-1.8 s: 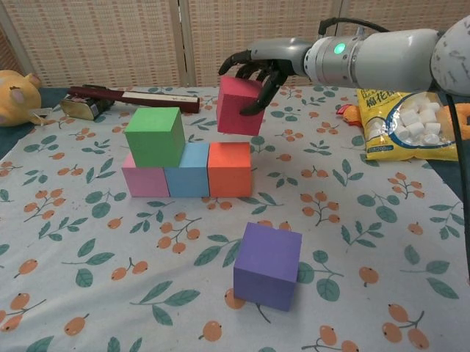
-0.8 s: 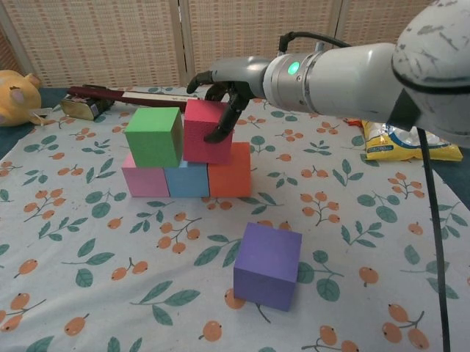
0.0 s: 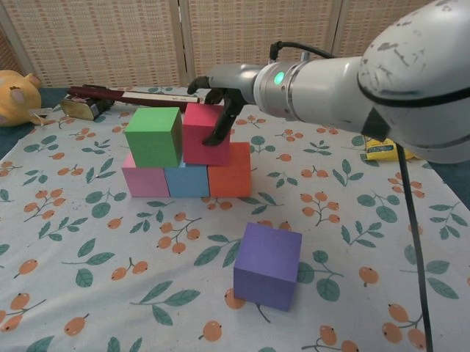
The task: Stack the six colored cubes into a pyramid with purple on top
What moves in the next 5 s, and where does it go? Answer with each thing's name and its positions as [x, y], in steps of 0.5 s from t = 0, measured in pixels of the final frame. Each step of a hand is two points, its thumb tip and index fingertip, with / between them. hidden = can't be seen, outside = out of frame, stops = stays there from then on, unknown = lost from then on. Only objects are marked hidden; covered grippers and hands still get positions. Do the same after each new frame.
five-fingered robot hand: [203, 143]/[189, 92] [201, 144]/[187, 94] [201, 142]/[186, 94] [201, 139]/[185, 89] [213, 137]/[196, 84] [209, 138]/[194, 85] [206, 138]/[192, 83] [206, 139]/[192, 84] [205, 139]/[192, 85] [206, 141]/[193, 87] [209, 135]/[195, 79]

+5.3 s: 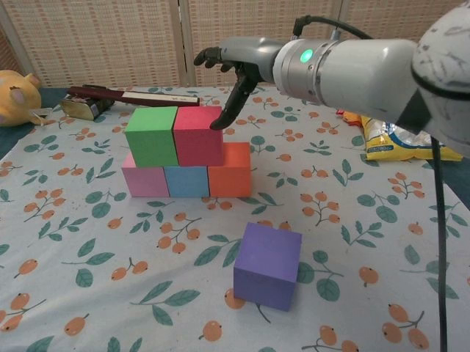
purple cube: [267, 266] [267, 266] [267, 266] [267, 266] [267, 266] [267, 240] [237, 158] [205, 95] [184, 78] [169, 86] [167, 94]
five-fingered robot hand: [211, 127]/[196, 64] [287, 135]/[242, 59] [347, 217]/[259, 141] [326, 255]/[230, 202] [310, 273]/[215, 235] [301, 242]/[237, 212] [270, 161]/[220, 122] [233, 98]/[196, 60] [204, 79]/[175, 46] [186, 85]/[152, 50] [182, 90]/[135, 37]

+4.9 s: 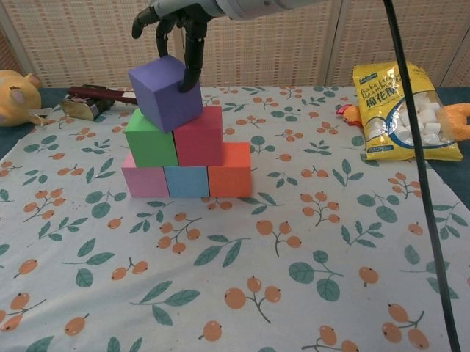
purple cube: [166, 93] [169, 96] [170, 96] [170, 98] [166, 81] [180, 77] [178, 86] [174, 92] [174, 94] [172, 95] [169, 97]
five-fingered robot hand: [181, 90]/[135, 37] [187, 91]/[132, 38] [197, 103]/[139, 57] [192, 110]/[148, 71] [187, 95]/[145, 54] [196, 93]/[164, 51] [193, 102]/[164, 58] [188, 109]/[161, 64] [187, 110]/[162, 65] [186, 111]/[161, 66] [181, 110]/[153, 59]

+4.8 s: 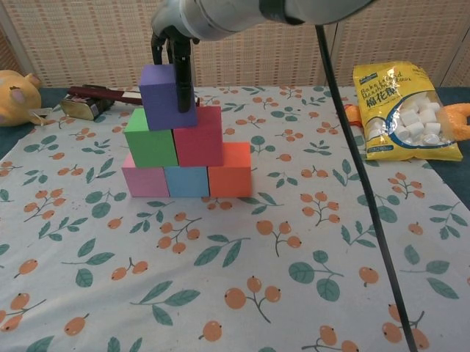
five-fingered robot hand: [183, 111]/[158, 68] [182, 108]/[148, 51] [195, 107]/[149, 57] [192, 111]/[154, 70] [190, 109]/[156, 66] [192, 108]/[161, 65] [191, 110]/[161, 67] [188, 111]/[159, 68] [187, 112]/[154, 62] [187, 106]/[149, 47] [216, 65]/[179, 12]

